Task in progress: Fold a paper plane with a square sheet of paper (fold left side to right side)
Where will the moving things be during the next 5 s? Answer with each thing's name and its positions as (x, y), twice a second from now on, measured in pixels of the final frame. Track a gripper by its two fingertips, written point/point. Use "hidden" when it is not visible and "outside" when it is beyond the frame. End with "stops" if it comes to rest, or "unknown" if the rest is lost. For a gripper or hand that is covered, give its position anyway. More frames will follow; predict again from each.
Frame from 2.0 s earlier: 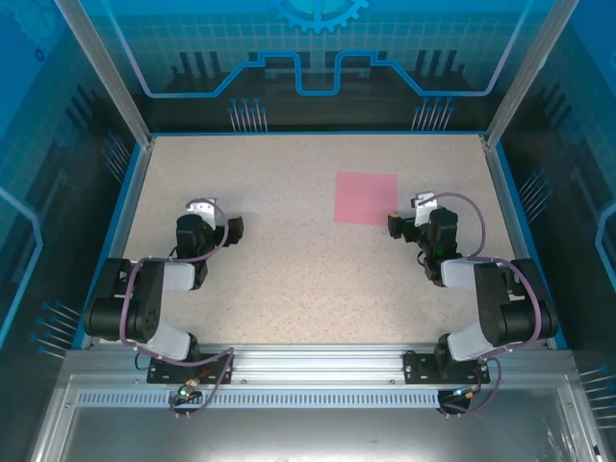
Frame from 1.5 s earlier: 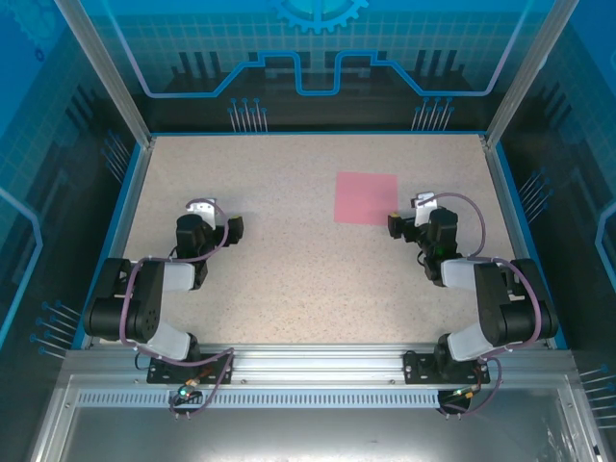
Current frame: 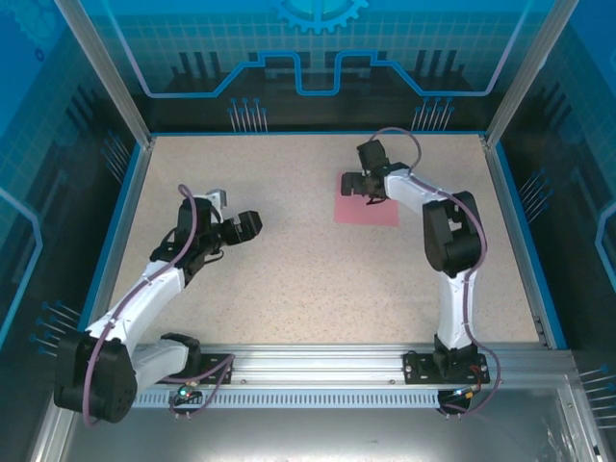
pink square paper sheet: (366, 198) (365, 210) (339, 241) (340, 241) (341, 241) (339, 240) (331, 237) (334, 204) (328, 184) (321, 202) (320, 237)
robot's left gripper: (228, 226)/(257, 219) (226, 230)/(255, 223) (240, 232)/(265, 223) (300, 244)/(316, 237) (312, 254)/(323, 250) (313, 255)/(321, 252) (309, 248)/(320, 244) (281, 217)/(298, 208) (301, 196)/(311, 189) (312, 197)/(312, 197) (300, 241)/(301, 241)
robot's right gripper: (349, 188)/(379, 189) (349, 214)/(379, 214) (324, 242)/(354, 240) (343, 237)/(374, 238) (346, 242)/(377, 242) (335, 245)/(365, 246) (330, 250)/(341, 250) (338, 218)/(342, 220) (333, 195)/(334, 195) (332, 198)/(339, 199) (342, 228)/(356, 230)

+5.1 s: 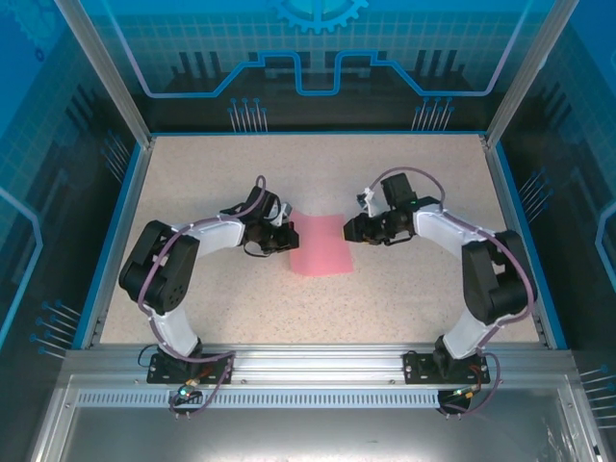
pink square paper sheet: (320, 244) (318, 245) (329, 241) (331, 241) stops
robot's left gripper: (298, 246)/(298, 246) (294, 248)/(299, 247) (314, 236)/(325, 232) (320, 240)/(327, 237) (320, 242)/(326, 239) (316, 236)/(324, 233) (310, 243)/(324, 239) (313, 247)/(324, 244) stops
robot's right gripper: (343, 237)/(350, 239) (338, 253)/(340, 253) (338, 252)/(340, 253) (339, 239)/(348, 241) (330, 234)/(338, 236) (336, 237)/(336, 237) (344, 245)/(344, 245) (344, 244)/(347, 244) (354, 240)/(365, 240) stops

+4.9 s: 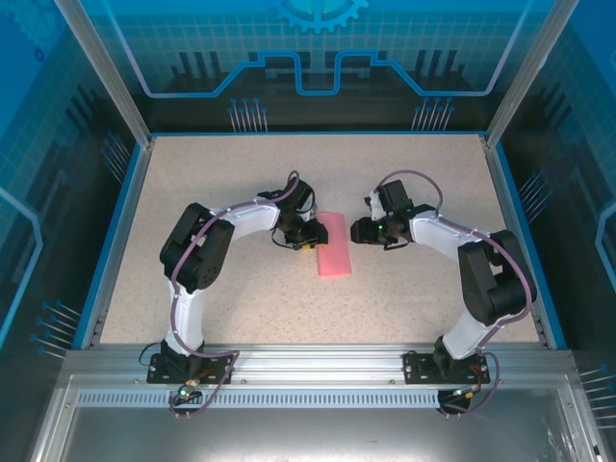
robot's left gripper: (313, 248)/(324, 245) (313, 248)/(324, 246) (312, 248)/(325, 246) (312, 248)/(325, 246) (312, 248)/(325, 246) (312, 247)/(327, 245) (319, 229)/(329, 228) (322, 247)/(330, 245) (313, 246)/(322, 245) (319, 239)/(327, 238) (321, 248)/(329, 247)
robot's right gripper: (354, 236)/(367, 237) (354, 236)/(367, 236) (353, 235)/(366, 236) (345, 248)/(347, 248) (341, 252)/(343, 252) stops

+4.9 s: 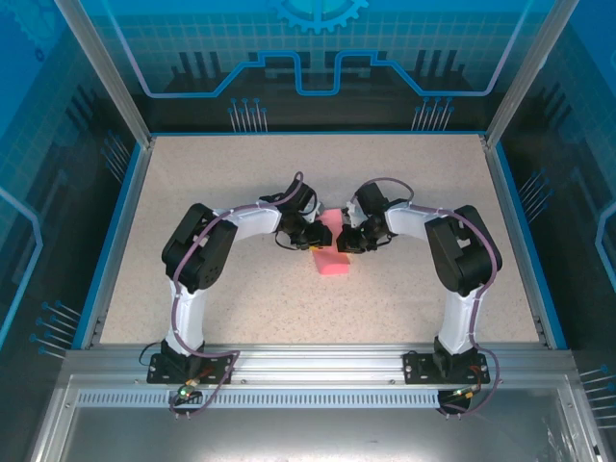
robot's left gripper: (322, 247)/(329, 246) (321, 248)/(329, 247) (322, 249)/(329, 248) (326, 269)/(336, 270) (327, 283)/(338, 285) (323, 279)/(333, 280) (331, 280)/(340, 281) (329, 292)/(338, 294) (321, 255)/(330, 254) stops
robot's right gripper: (339, 251)/(340, 251) (336, 235)/(338, 235) (331, 228)/(332, 228) (331, 234)/(332, 235) (331, 234)/(332, 235) (331, 234)/(332, 234) (331, 234)/(332, 234) (331, 234)/(332, 234) (331, 234)/(332, 234) (330, 231)/(332, 232) (349, 222)/(351, 222)

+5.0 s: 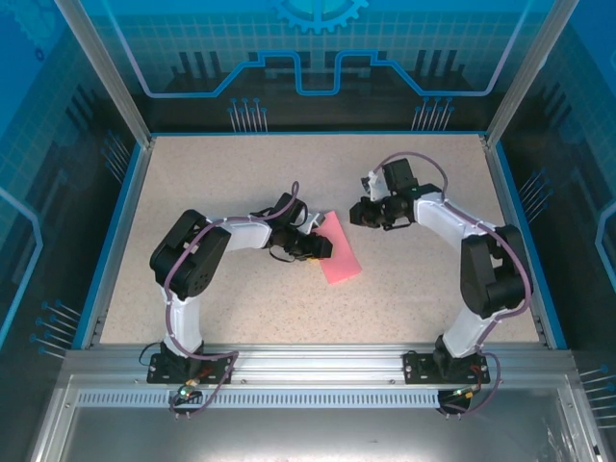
robot's left gripper: (323, 258)/(332, 257) (322, 257)/(331, 257) (315, 241)/(325, 239) (304, 231)/(312, 229) (326, 241)/(333, 239) (323, 231)/(331, 230) (318, 215)/(326, 213) (308, 211)/(318, 209) (317, 245)/(327, 242) (321, 255)/(331, 252) (317, 258)/(327, 255)
robot's right gripper: (349, 221)/(351, 221) (345, 265)/(346, 265) (346, 266)/(347, 266) (345, 266)/(346, 266) (345, 266)/(346, 266) (345, 266)/(346, 266) (345, 266)/(346, 266) (336, 268)/(341, 269) (343, 246)/(362, 247) (343, 248)/(363, 250) (341, 249)/(359, 252)

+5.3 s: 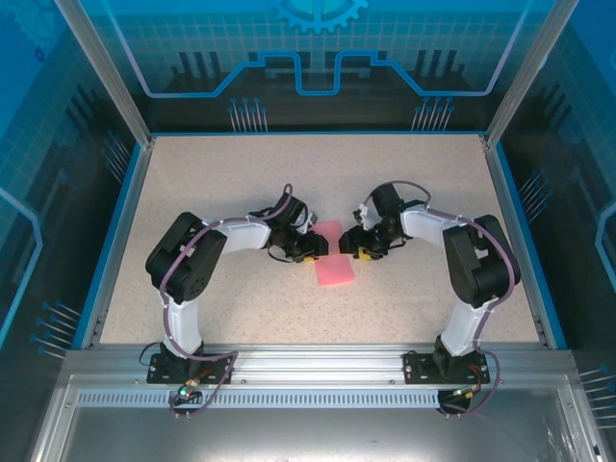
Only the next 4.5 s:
robot's left gripper: (317, 258)/(327, 255) (317, 258)/(327, 255) (317, 258)/(327, 255) (317, 256)/(328, 253) (304, 242)/(318, 242) (295, 244)/(310, 245) (300, 242)/(315, 248) (324, 260)/(340, 273) (348, 275)/(363, 294) (344, 263)/(360, 282)
robot's right gripper: (340, 253)/(354, 257) (339, 259)/(353, 264) (338, 262)/(352, 267) (335, 259)/(348, 265) (331, 251)/(343, 257) (330, 245)/(340, 250) (335, 232)/(335, 232) stops

